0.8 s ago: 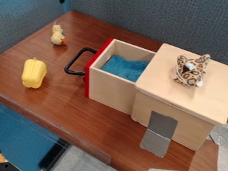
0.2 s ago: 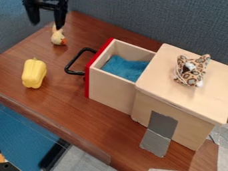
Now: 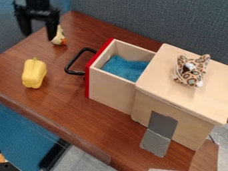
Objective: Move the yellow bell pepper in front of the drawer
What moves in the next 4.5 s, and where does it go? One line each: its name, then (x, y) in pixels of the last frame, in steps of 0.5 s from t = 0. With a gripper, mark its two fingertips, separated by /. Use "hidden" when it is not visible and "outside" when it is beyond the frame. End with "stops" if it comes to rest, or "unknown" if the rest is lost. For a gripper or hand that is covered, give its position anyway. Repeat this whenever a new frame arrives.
yellow bell pepper: (34, 73) (34, 73) (33, 74) (33, 73) (34, 71) (45, 62) (65, 46) (64, 48) (64, 49) (63, 51)
black robot gripper: (27, 35)/(51, 41) (12, 63)/(35, 70) (9, 70)/(32, 79) (13, 73)/(35, 81) (17, 76)/(37, 83) (31, 68)/(50, 75) (52, 53)/(71, 59) (50, 50)/(69, 56) (48, 47)/(68, 54) (46, 45)/(67, 52)

